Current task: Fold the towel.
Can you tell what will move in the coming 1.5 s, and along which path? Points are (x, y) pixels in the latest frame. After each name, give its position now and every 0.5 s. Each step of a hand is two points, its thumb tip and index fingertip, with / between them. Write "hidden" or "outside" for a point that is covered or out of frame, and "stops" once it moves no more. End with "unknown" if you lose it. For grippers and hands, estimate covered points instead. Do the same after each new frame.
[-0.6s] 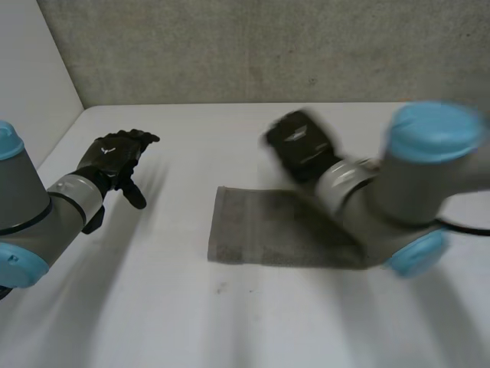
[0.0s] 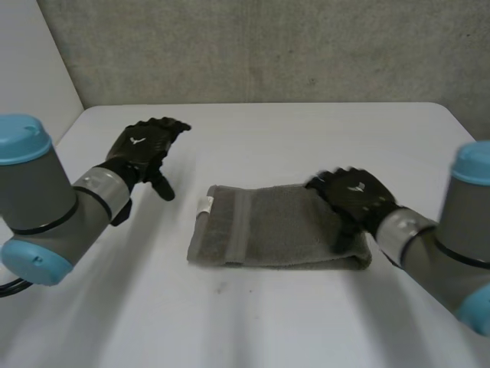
gray towel: (279, 228) (265, 228) (240, 235) (240, 235)
left hand: (171, 197)/(190, 127) (175, 204)/(194, 133) (164, 213)/(177, 141) (191, 266)/(201, 201)
right hand: (338, 249)/(307, 186) (318, 205)/(298, 171) (258, 258)/(214, 199) (294, 254)/(269, 194)

